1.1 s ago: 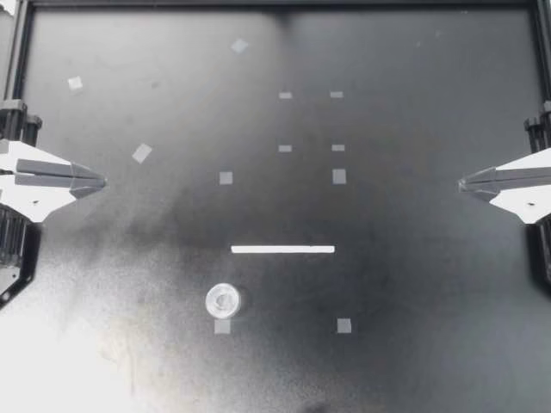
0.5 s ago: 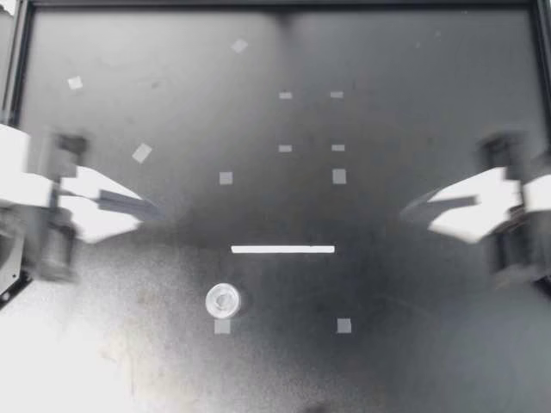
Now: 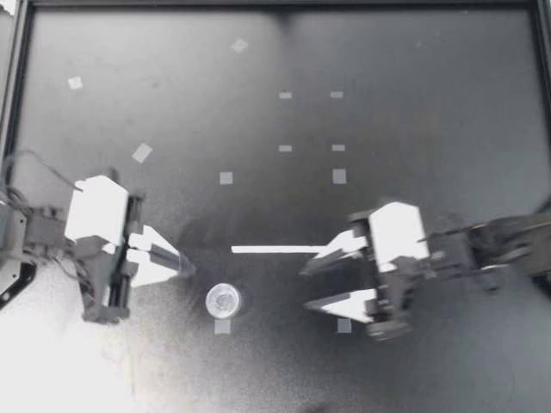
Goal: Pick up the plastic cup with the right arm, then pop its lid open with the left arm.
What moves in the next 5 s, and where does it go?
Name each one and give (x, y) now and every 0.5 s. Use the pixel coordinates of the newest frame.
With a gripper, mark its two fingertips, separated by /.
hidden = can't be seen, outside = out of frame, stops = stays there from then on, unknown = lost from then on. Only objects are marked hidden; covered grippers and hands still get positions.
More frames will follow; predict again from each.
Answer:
clear plastic cup: (223, 301) (223, 301) (223, 301) (223, 301) (224, 300) (226, 300) (228, 300) (237, 290) (247, 279) (257, 250) (250, 254)
clear round plastic lid: (222, 301) (222, 301) (222, 301) (222, 301) (222, 301) (221, 301) (219, 300) (228, 290) (240, 279) (255, 248) (246, 251)
robot's left gripper: (184, 266)/(184, 266) (198, 281)/(198, 281) (209, 294)/(208, 294) (211, 295)/(211, 295) (210, 295)/(210, 295) (210, 296)/(210, 296) (211, 298)/(211, 298) (210, 298)/(210, 298) (189, 264)/(189, 267) (215, 261)/(213, 268) (225, 256)/(214, 259)
robot's right gripper: (319, 309)/(312, 260) (269, 317)/(264, 272) (249, 316)/(246, 272) (242, 320)/(238, 276) (238, 322)/(234, 278) (239, 322)/(235, 278) (231, 321)/(228, 278) (231, 310)/(230, 286) (246, 299)/(243, 275) (261, 264)/(257, 242) (252, 267)/(248, 244)

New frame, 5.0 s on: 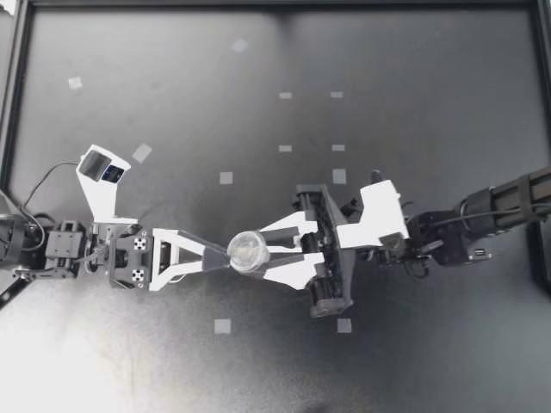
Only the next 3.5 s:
clear plastic cup: (250, 254) (257, 262) (262, 263) (268, 258) stops
clear round plastic lid: (246, 251) (302, 234) (201, 193) (181, 185) stops
robot's left gripper: (225, 256)/(214, 259) (222, 252)/(208, 258) (214, 236)/(201, 273) (216, 227)/(210, 295) stops
robot's right gripper: (252, 267)/(248, 244) (254, 276)/(252, 258) (258, 282)/(255, 262) (267, 277)/(262, 256) stops

